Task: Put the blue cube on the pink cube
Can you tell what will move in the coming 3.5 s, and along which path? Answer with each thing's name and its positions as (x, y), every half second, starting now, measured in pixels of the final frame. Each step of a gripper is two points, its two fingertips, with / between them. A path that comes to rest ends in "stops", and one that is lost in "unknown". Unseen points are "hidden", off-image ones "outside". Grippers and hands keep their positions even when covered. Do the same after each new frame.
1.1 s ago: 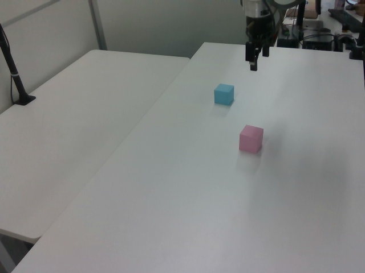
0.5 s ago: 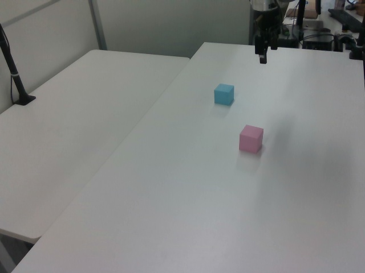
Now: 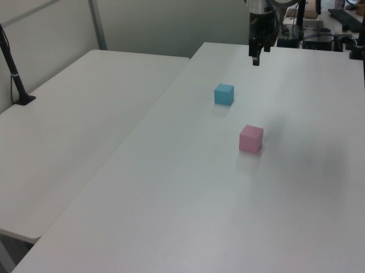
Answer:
blue cube: (224, 94) (224, 94) (222, 91) (219, 84) (232, 100) (246, 123) (249, 123) (250, 123)
gripper: (267, 52)/(257, 65) (245, 65)/(233, 76) (232, 90)/(222, 102) (220, 79)/(212, 86) (239, 103)/(234, 111) (250, 123)/(246, 131) (255, 123)/(248, 136) (265, 99)/(255, 111)

